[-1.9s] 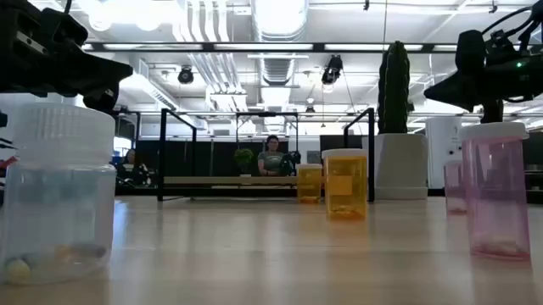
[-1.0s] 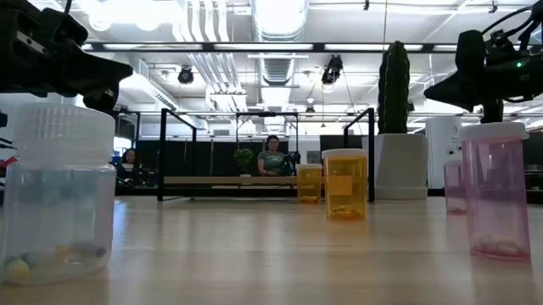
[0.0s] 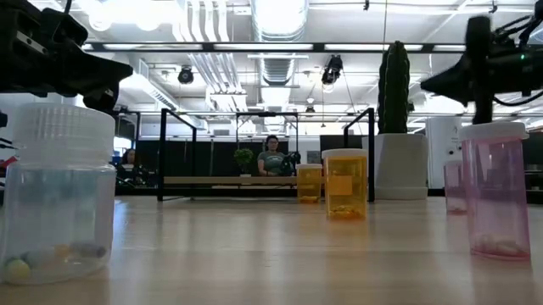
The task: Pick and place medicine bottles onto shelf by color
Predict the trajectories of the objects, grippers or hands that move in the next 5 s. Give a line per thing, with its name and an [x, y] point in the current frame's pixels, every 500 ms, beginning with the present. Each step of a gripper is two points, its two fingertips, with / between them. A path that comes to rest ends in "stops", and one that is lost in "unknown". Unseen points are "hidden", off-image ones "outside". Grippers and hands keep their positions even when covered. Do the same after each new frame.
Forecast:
small pink pill bottle: [457, 187] [457, 187] [457, 187] [457, 187] [457, 187] [456, 186] [454, 182] [347, 125] [296, 126] [301, 142] [315, 158]
robot's right gripper: [418, 90]/[418, 91] [414, 57]/[413, 59] [421, 104]/[420, 106] [455, 120]/[439, 130] [456, 145]/[436, 151] [464, 162]/[441, 166] [460, 176]/[446, 177] [345, 104]/[344, 109] [281, 116]/[286, 118] [313, 150]/[318, 149] [318, 162]/[322, 160]

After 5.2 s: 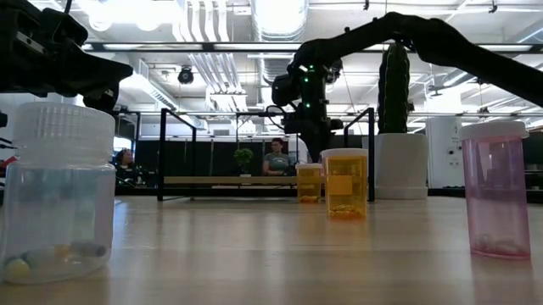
orange pill bottle: [309, 183] [309, 183] [309, 183] [309, 183] [309, 183] [309, 183] [304, 177] [300, 171] [288, 154] [265, 121] [280, 157]
robot's right gripper: [317, 162]/[323, 160] [314, 137]/[321, 136] [287, 73]/[292, 77] [316, 89]/[319, 98] [323, 126]/[333, 137] [303, 165]/[326, 171] [295, 179]/[321, 182] [299, 178]/[313, 181] [271, 140]/[286, 149] [257, 115]/[270, 122] [272, 152]/[285, 155]

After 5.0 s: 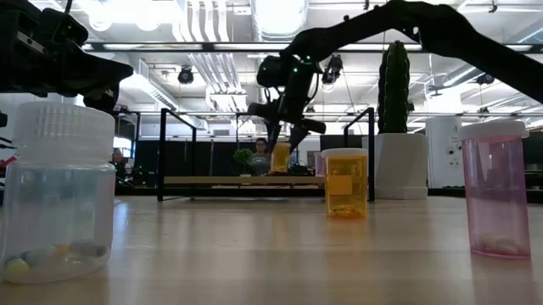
robot's left gripper: [128, 82]/[128, 82] [128, 82]/[128, 82] [128, 82]/[128, 82] [128, 82]/[128, 82] [128, 82]/[128, 82] [129, 83]/[129, 83] [129, 13]/[129, 13] [167, 7]/[167, 7] [233, 26]/[233, 26] [215, 32]/[212, 21] [110, 70]/[81, 47]
robot's right gripper: [272, 152]/[285, 155] [280, 158]/[293, 159] [271, 159]/[292, 161] [260, 132]/[280, 136] [231, 71]/[245, 82] [291, 62]/[308, 83] [392, 33]/[406, 68] [368, 65]/[384, 87] [370, 48]/[382, 66] [372, 41]/[378, 52] [364, 59]/[370, 62]

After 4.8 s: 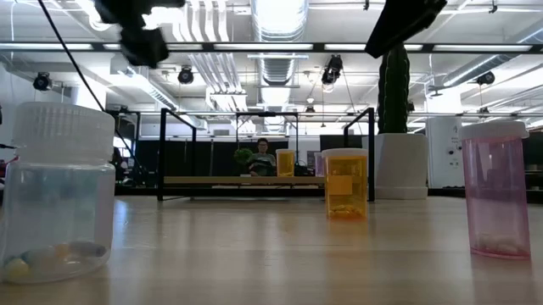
blue pill bottle: hidden hidden hidden hidden hidden hidden [240, 136] [229, 160] [225, 164] stops
robot's left gripper: [146, 66]/[132, 43] [116, 97]/[84, 80] [108, 167]/[79, 164] [102, 164]/[80, 162] [95, 159]/[81, 157] [213, 87]/[213, 82] [236, 131]/[240, 130] [223, 155]/[227, 156] [219, 155]/[227, 158] [216, 137]/[227, 138] [202, 71]/[211, 63]
robot's right gripper: [368, 53]/[372, 57] [361, 61]/[368, 63] [360, 60]/[369, 64] [360, 60]/[368, 64] [360, 60]/[368, 64] [365, 61]/[372, 67] [367, 59]/[376, 70] [362, 59]/[377, 72] [360, 58]/[376, 71] [360, 59]/[376, 71] [356, 58]/[369, 66]

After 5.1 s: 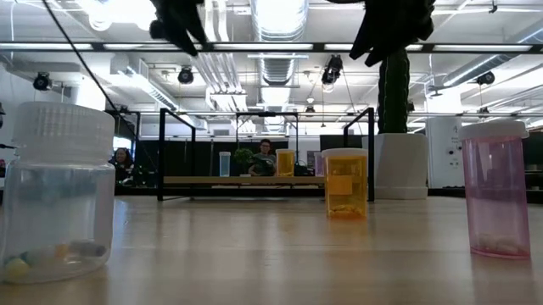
pink pill bottle: hidden hidden hidden hidden hidden [52, 173] [151, 107] [223, 110] [229, 143] [215, 155] [208, 161]
robot's left gripper: [195, 52]/[201, 40] [100, 44]/[111, 18] outside outside outside outside [89, 82]/[100, 69] [237, 109]/[246, 103] [216, 140]/[224, 138] [202, 150]/[208, 150] [200, 153]/[211, 152]
robot's right gripper: [352, 58]/[364, 65] [315, 63]/[327, 71] [313, 65]/[325, 72] [313, 65]/[325, 73] [313, 64]/[325, 72] [313, 64]/[325, 72] [321, 61]/[332, 70] [351, 47]/[361, 60] [353, 43]/[364, 61] stops

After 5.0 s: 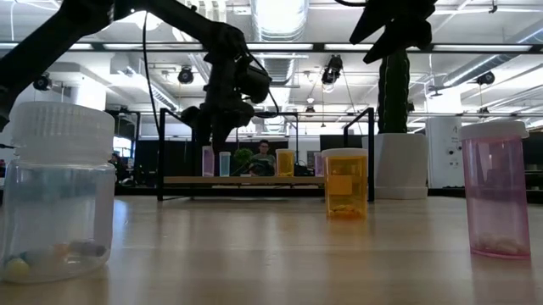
robot's left gripper: [199, 152]/[211, 151] [198, 109]/[211, 104] [170, 36]/[182, 23] [72, 61]/[86, 46] [24, 121]/[42, 113] outside [29, 128]/[40, 124] [28, 164]/[31, 169] [44, 180]/[49, 183] [80, 148]/[82, 146] [244, 113]/[247, 111]
robot's right gripper: [352, 43]/[363, 60] [352, 43]/[363, 60] [348, 42]/[353, 56] [311, 29]/[323, 48] [304, 50]/[321, 68] [297, 82]/[316, 94] [294, 80]/[314, 92] [292, 75]/[312, 89] [291, 74]/[310, 89] [291, 74]/[310, 89] [329, 63]/[346, 80]

